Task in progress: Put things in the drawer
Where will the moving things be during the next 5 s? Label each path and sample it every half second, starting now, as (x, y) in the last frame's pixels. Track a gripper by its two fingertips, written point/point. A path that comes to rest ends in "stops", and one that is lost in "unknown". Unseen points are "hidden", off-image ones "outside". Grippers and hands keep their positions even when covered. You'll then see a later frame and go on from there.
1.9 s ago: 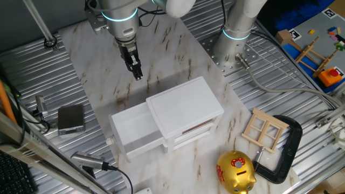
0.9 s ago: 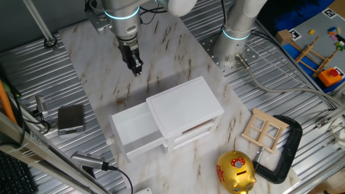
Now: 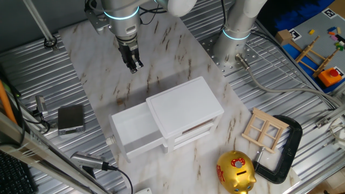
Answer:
gripper: (133, 72)/(133, 72) (133, 72)/(133, 72) (133, 72)/(133, 72) (133, 72)/(133, 72) (133, 72)/(133, 72) (133, 72)/(133, 72) (133, 72)/(133, 72) (131, 74)/(131, 74) (117, 84)/(117, 84) (113, 89)/(113, 89) (114, 95)/(114, 95)

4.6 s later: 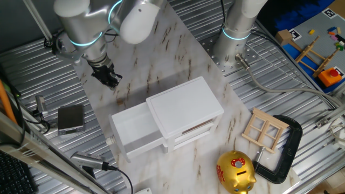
gripper: (113, 90)/(113, 90) (114, 96)/(114, 96) (115, 96)/(115, 96) (115, 96)/(115, 96) (115, 96)/(115, 96) (120, 97)/(113, 98) (124, 96)/(109, 98) (125, 97)/(108, 99) (126, 98)/(109, 101) (126, 99)/(112, 101) (125, 100)/(113, 102)

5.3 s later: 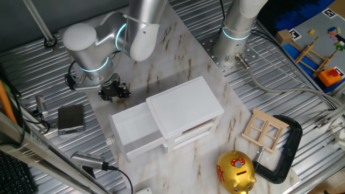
small wooden block: (120, 101) (120, 101) (120, 101) (118, 101) (117, 95) (116, 82) (113, 74) (113, 74) (114, 73) (116, 73) (118, 79)
gripper: (126, 100)/(113, 102) (126, 101)/(113, 103) (123, 102)/(116, 102) (121, 102)/(117, 102) (120, 95)/(116, 95) (118, 80)/(115, 80) (115, 74)/(112, 74) (115, 74)/(112, 73) (116, 74)/(112, 73) (120, 72)/(116, 71) (120, 80)/(117, 79)

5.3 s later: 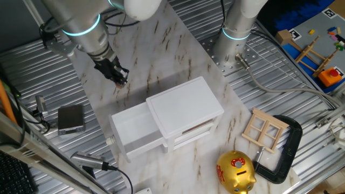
small wooden block: (119, 85) (121, 87) (121, 88) (123, 95) (129, 110) (132, 122) (134, 121) (136, 121) (139, 122) (141, 124) (144, 126)
gripper: (123, 85)/(119, 84) (123, 86)/(120, 85) (124, 86)/(120, 85) (127, 95)/(123, 93) (132, 109)/(128, 107) (134, 122)/(131, 120) (137, 120)/(133, 118) (137, 120)/(133, 118) (140, 121)/(136, 119) (147, 121)/(144, 119) (147, 125)/(144, 122)

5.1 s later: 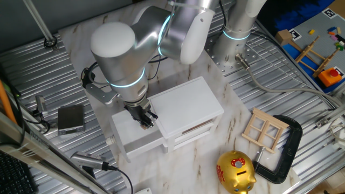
gripper: (147, 126)/(144, 123) (148, 126)/(144, 124) (147, 127)/(144, 125) (148, 128)/(143, 125) (147, 126)/(143, 123) (141, 116)/(140, 116) (139, 112)/(139, 112) stops

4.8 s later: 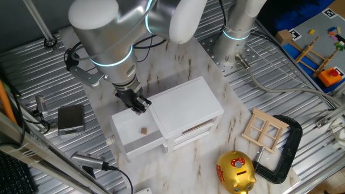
small wooden block: (144, 131) (144, 131) (144, 131) (144, 131) (144, 131) (144, 131) (144, 131) (147, 130) (150, 128) (155, 126) hidden
white drawer with knob: (139, 130) (139, 130) (139, 130) (139, 130) (139, 130) (139, 130) (139, 130) (142, 129) (146, 127) (152, 125) (156, 124)
gripper: (139, 112)/(139, 112) (138, 112)/(138, 112) (122, 116)/(122, 116) (103, 123)/(103, 123) (99, 125)/(99, 125) (101, 126)/(101, 126) (106, 125)/(106, 125) (111, 125)/(111, 125) (116, 124)/(116, 124) (121, 123)/(121, 123) (127, 122)/(127, 122)

